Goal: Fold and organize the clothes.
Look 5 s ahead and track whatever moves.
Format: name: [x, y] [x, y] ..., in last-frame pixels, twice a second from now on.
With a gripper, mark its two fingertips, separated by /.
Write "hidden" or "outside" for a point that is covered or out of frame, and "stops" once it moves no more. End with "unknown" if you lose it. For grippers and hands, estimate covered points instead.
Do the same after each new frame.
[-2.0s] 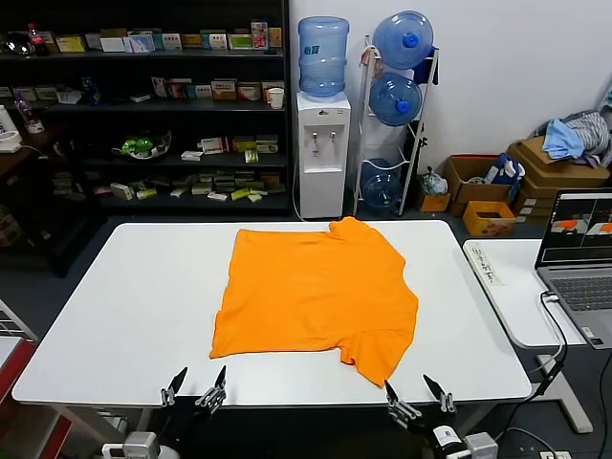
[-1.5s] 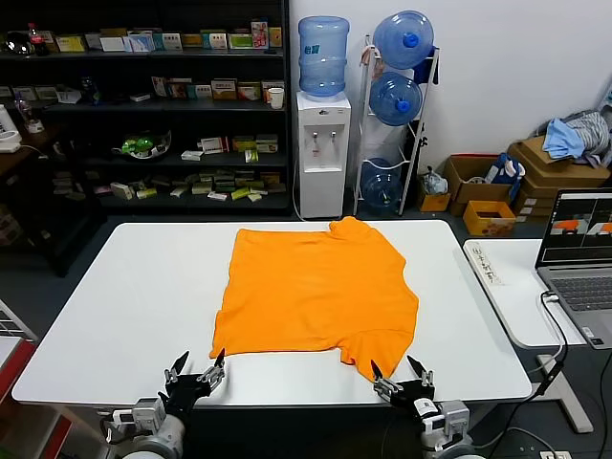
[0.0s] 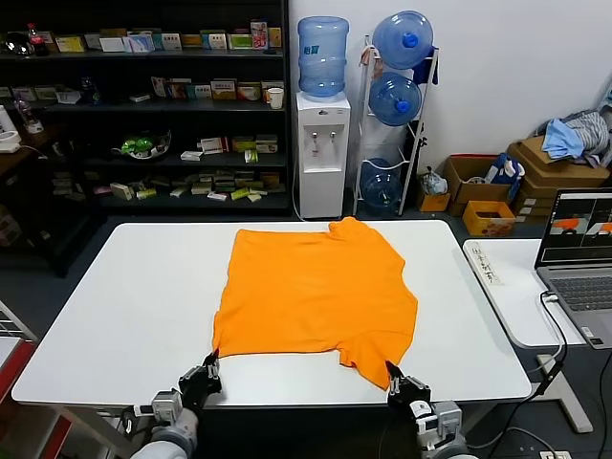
orange T-shirt: [317, 297] [317, 320] [318, 320] [316, 302] [316, 296] [317, 295] [318, 295] [318, 295] [318, 295] [317, 302] [316, 316]
robot's left gripper: [216, 347]/[218, 347] [206, 368]/[209, 368] [209, 358]/[212, 358] [210, 314]/[213, 313] [213, 300]/[216, 300] [202, 304]/[222, 301] [196, 326]/[230, 323] [196, 326]/[229, 323] [207, 327]/[223, 325] [212, 327]/[214, 327] [203, 354]/[205, 354]
robot's right gripper: [392, 362]/[389, 362] [406, 389]/[403, 390] [403, 363]/[400, 363] [395, 308]/[392, 308] [386, 293]/[383, 293] [404, 292]/[383, 293] [435, 323]/[400, 324] [431, 329]/[397, 329] [423, 334]/[408, 334] [425, 337]/[422, 337] [436, 366]/[433, 366]

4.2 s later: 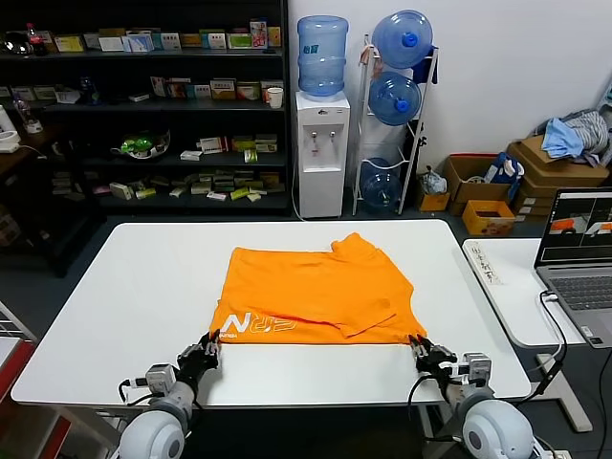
orange T-shirt: [318, 295] [316, 307] [316, 323] [318, 339] [318, 339] [318, 339] [318, 339] [318, 339] [318, 338] [318, 336] [318, 344]
robot's left gripper: [212, 326]/[220, 326] [209, 332]/[211, 332] [201, 372]/[203, 371] [186, 367]/[203, 364] [173, 303]/[208, 300] [195, 282]/[225, 279] [208, 276]/[237, 274] [215, 277]/[241, 277] [225, 279]/[234, 279] [225, 276]/[227, 276] [220, 282]/[222, 282]
robot's right gripper: [422, 335]/[414, 335] [429, 344]/[426, 344] [443, 380]/[440, 380] [455, 346]/[434, 347] [428, 261]/[394, 259] [391, 260]/[361, 258] [382, 268]/[353, 267] [377, 271]/[356, 271] [368, 272]/[364, 272] [373, 263]/[371, 263] [391, 283]/[388, 283]

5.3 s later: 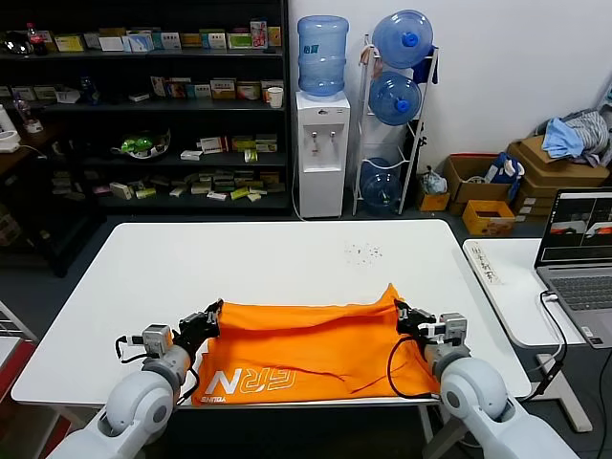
orange T-shirt: [318, 350] [318, 357] [318, 360] [318, 360] [318, 360] [319, 360] [294, 357] [213, 350] [189, 348] [211, 349] [217, 349]
robot's left gripper: [221, 296]/[224, 296] [218, 316]/[221, 316] [200, 330]/[223, 330] [198, 344]/[233, 343] [201, 349]/[231, 348] [214, 351]/[223, 351] [206, 335]/[208, 335] [122, 316]/[125, 317] [95, 308]/[98, 309] [190, 313]/[193, 312] [234, 314]/[236, 313]
robot's right gripper: [400, 301]/[398, 301] [408, 318]/[405, 319] [434, 321]/[409, 322] [457, 321]/[418, 323] [461, 322]/[422, 323] [461, 321]/[422, 321] [459, 318]/[420, 318] [451, 311]/[413, 312] [450, 314]/[412, 315] [451, 320]/[413, 320] [449, 321]/[411, 320]

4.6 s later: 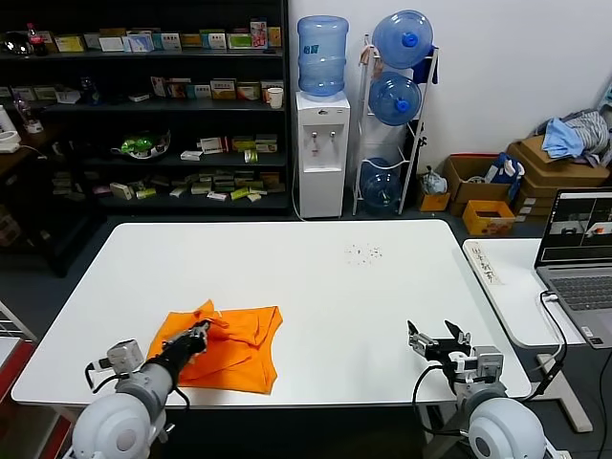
orange T-shirt: [216, 349] [217, 349] [218, 349] [219, 349] [219, 349] [219, 349] [219, 349] [221, 348] [202, 339] [139, 322] [101, 317]
robot's left gripper: [203, 313]/[206, 313] [235, 313]/[237, 312] [239, 316]/[248, 313] [207, 319]/[235, 313] [153, 328]/[187, 324] [145, 332]/[178, 330] [159, 336]/[186, 335] [178, 336]/[186, 336] [181, 306]/[184, 306] [115, 284]/[119, 285] [59, 276]/[62, 277]

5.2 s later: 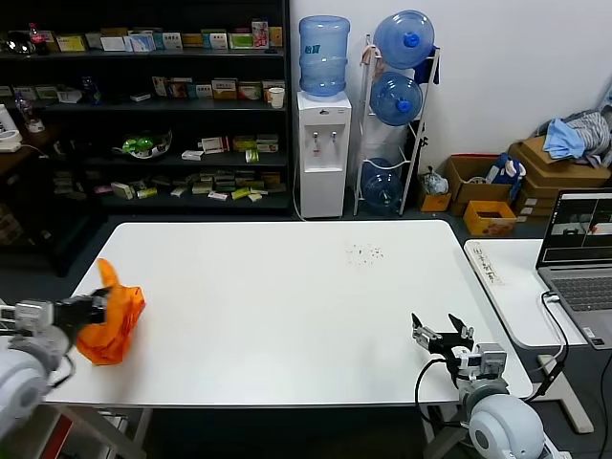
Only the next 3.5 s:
orange T-shirt: [109, 319] [229, 325] [277, 324] [297, 324] [315, 333] stops
robot's left gripper: [91, 280]/[95, 281] [241, 294]/[243, 293] [305, 292]/[308, 291] [327, 299]/[330, 298] [310, 286]/[325, 282] [217, 301]/[250, 300] [181, 322]/[218, 325] [179, 329]/[217, 333]
robot's right gripper: [453, 313]/[415, 312] [465, 326]/[427, 323] [463, 325]/[425, 322] [463, 318]/[425, 315] [459, 294]/[421, 293] [468, 299]/[429, 302] [480, 311]/[440, 314] [483, 314]/[442, 318]

